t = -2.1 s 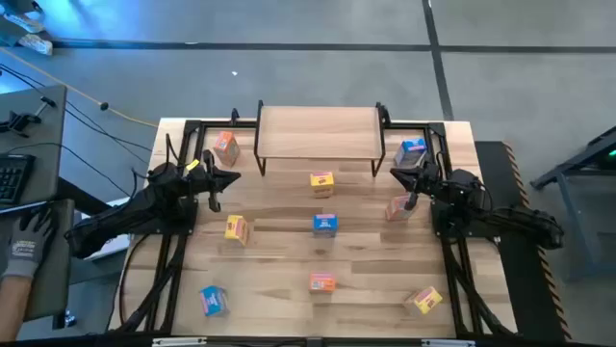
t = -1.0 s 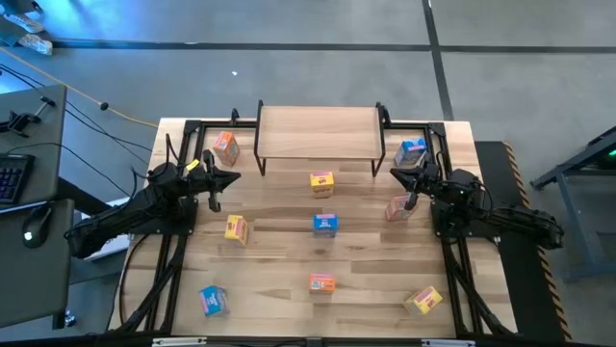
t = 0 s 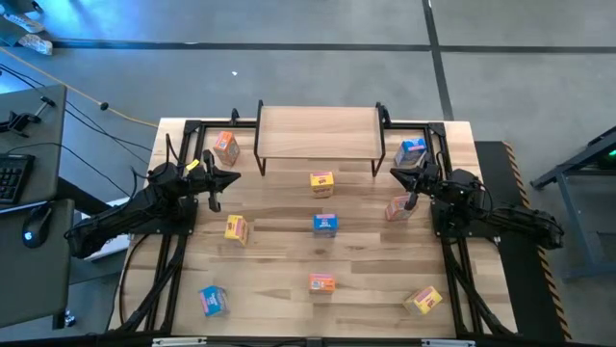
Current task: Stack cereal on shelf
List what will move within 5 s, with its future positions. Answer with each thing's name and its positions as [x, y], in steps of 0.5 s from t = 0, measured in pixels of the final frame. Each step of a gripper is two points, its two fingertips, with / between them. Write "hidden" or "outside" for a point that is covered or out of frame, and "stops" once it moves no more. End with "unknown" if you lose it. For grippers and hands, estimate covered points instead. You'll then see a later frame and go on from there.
robot's left gripper: [241, 175]/[241, 175] [241, 174]/[241, 175] [239, 172]/[239, 173] [239, 172]/[239, 172] [238, 166]/[238, 166] [237, 163]/[237, 163] [236, 161]/[236, 161] [239, 166]/[239, 166] stops
robot's right gripper: [390, 170]/[390, 170] [390, 170]/[390, 170] [390, 170]/[390, 170] [395, 164]/[395, 164] [409, 143]/[409, 143] [405, 141]/[408, 138] [410, 149]/[416, 133] [408, 152]/[410, 136] [407, 151]/[407, 136] [406, 154]/[407, 139] [407, 151]/[408, 141]

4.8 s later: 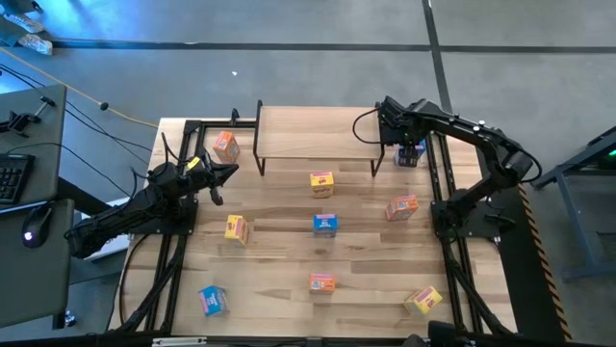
blue cereal box: [410, 153] [411, 153] [417, 147] [393, 131] [369, 116] [357, 107] stops
robot's right gripper: [407, 152]/[408, 141] [408, 152]/[409, 142] [414, 147]/[416, 137] [408, 114]/[414, 103] [367, 99]/[371, 87] [361, 111]/[363, 100] [358, 112]/[360, 101] [353, 111]/[355, 99] [351, 111]/[354, 98] [349, 112]/[353, 95] [376, 98]/[379, 92]

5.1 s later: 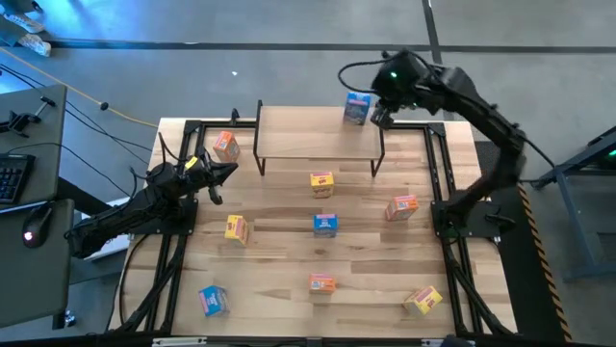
blue cereal box: [357, 108] [357, 108] [357, 108] [344, 107] [330, 111] stops
robot's right gripper: [381, 96]/[382, 95] [379, 110]/[380, 110] [367, 111]/[367, 111] [353, 111]/[353, 111] [340, 117]/[340, 117] [341, 118]/[341, 118] [323, 131]/[323, 131] [319, 126]/[319, 126] [319, 123]/[323, 112] [322, 108]/[330, 90] [319, 113]/[326, 97]

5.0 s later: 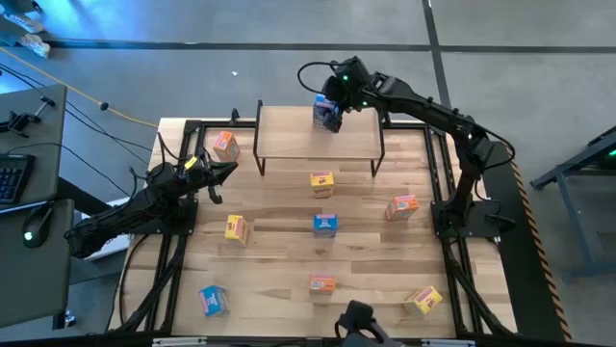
blue cereal box: [325, 111] [328, 109] [338, 107] [347, 106] [357, 106] stops
robot's right gripper: [319, 113]/[326, 97] [322, 110]/[326, 101] [345, 108]/[347, 100] [355, 100]/[357, 91] [355, 103]/[356, 95] [355, 106]/[356, 97] [359, 105]/[361, 93] [359, 105]/[362, 92] [361, 100]/[365, 86] [352, 124]/[352, 123] [346, 164]/[347, 163]

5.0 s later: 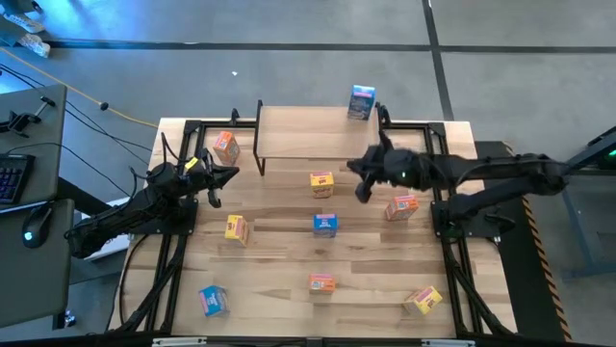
yellow cereal box: [321, 184] [321, 184] [321, 184] [321, 184] [321, 184] [321, 184] [320, 184] [314, 167] [319, 121] [329, 110] [326, 110]
robot's right gripper: [346, 164]/[347, 163] [322, 188]/[331, 173] [318, 180]/[323, 163] [318, 185]/[321, 169] [320, 187]/[323, 170] [319, 188]/[322, 175] [320, 187]/[321, 178] [314, 172]/[315, 162] [321, 123]/[323, 113] [333, 110]/[335, 100] [329, 113]/[331, 104]

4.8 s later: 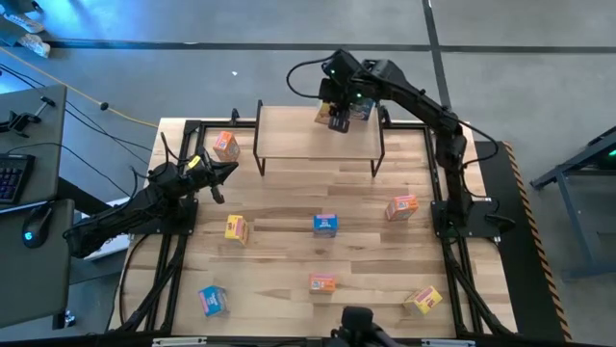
robot's left gripper: [238, 164]/[238, 164] [238, 164]/[238, 164] [238, 164]/[238, 164] [239, 166]/[239, 166] [241, 165]/[241, 165] [261, 152]/[261, 152] [286, 134]/[286, 134] [296, 125]/[296, 125] [299, 107]/[299, 107] [305, 104]/[305, 104] [309, 104]/[309, 104]
robot's right gripper: [331, 112]/[333, 102] [325, 111]/[328, 99] [325, 105]/[329, 91] [335, 111]/[336, 108] [328, 128]/[328, 127] [330, 141]/[330, 141] [331, 142]/[331, 142] [332, 139]/[332, 139] [325, 129]/[325, 129] [320, 118]/[320, 118] [324, 113]/[324, 113]

